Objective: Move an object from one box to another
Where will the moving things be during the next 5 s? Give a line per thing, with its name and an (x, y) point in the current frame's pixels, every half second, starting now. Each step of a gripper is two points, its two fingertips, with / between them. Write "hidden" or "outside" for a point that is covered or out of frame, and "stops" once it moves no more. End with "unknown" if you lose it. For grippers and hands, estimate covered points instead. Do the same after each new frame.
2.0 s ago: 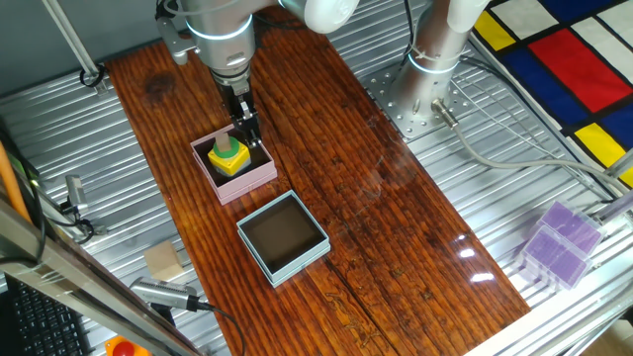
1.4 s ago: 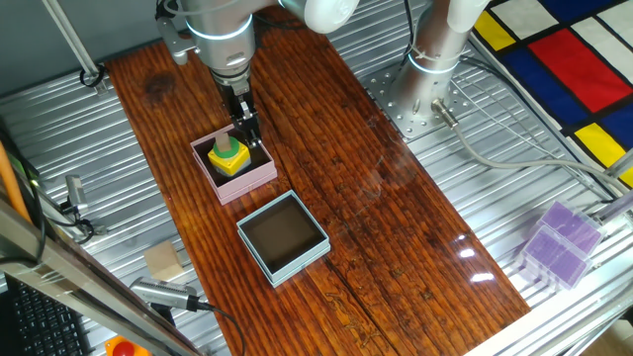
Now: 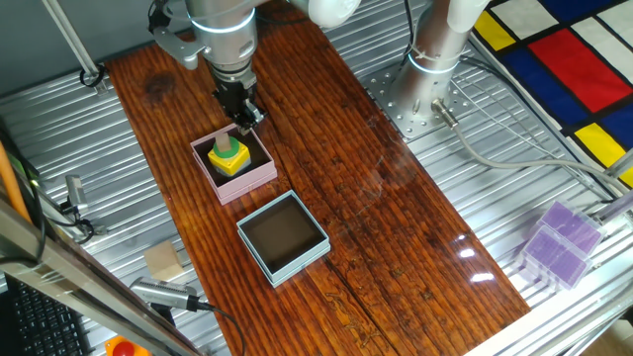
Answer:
gripper: (245, 131)/(243, 129) (242, 131)/(242, 131) (238, 132)/(235, 130) (234, 135)/(214, 128) (231, 137)/(208, 130) (233, 139)/(209, 132) (233, 142)/(210, 135) (234, 145)/(210, 138) (231, 145)/(214, 139) (230, 143)/(217, 137) (237, 150)/(226, 141)

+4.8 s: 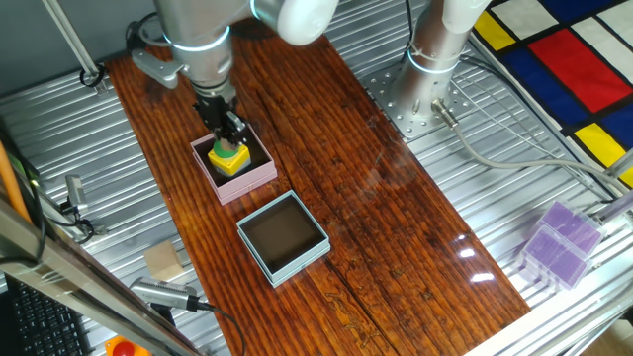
small wooden cube: (228, 143) (231, 147) (235, 151) (235, 151) (245, 173) (263, 211) (265, 218) (266, 223) stops
gripper: (234, 146)/(223, 139) (240, 156)/(230, 146) (240, 155)/(230, 146) (241, 154)/(230, 145) (253, 182)/(243, 172) (269, 215)/(259, 204) (270, 224)/(260, 214) (270, 224)/(260, 214) (270, 215)/(258, 204) (254, 178)/(241, 169) (238, 153)/(225, 145)

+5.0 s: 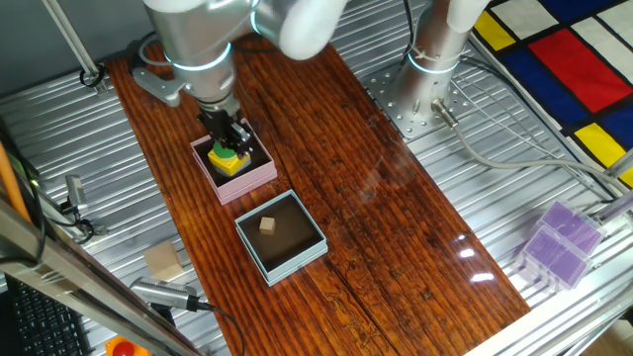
gripper: (240, 155)/(227, 146) (233, 147)/(216, 136) (233, 150)/(213, 138) (232, 151)/(212, 139) (232, 152)/(212, 141) (232, 151)/(212, 141) (235, 152)/(209, 138) (236, 154)/(209, 140) (233, 155)/(213, 143) (232, 150)/(213, 139) (238, 154)/(219, 142)

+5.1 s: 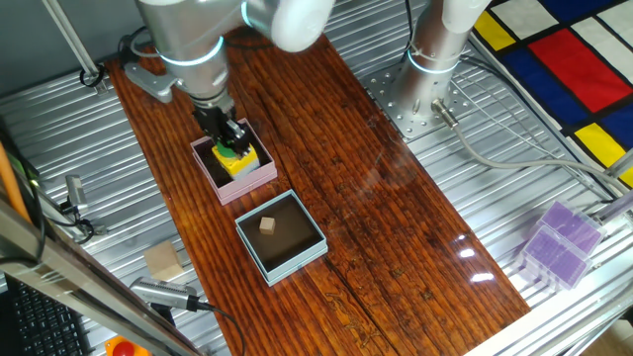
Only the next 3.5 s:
yellow switch box with green button: (236, 159) (250, 175) (262, 199) (272, 213) (271, 218) stops
gripper: (241, 156)/(222, 143) (253, 172)/(234, 157) (266, 199)/(249, 181) (275, 212)/(259, 193) (275, 218)/(259, 199) (274, 222)/(258, 203) (274, 221)/(257, 204) (279, 216)/(258, 196)

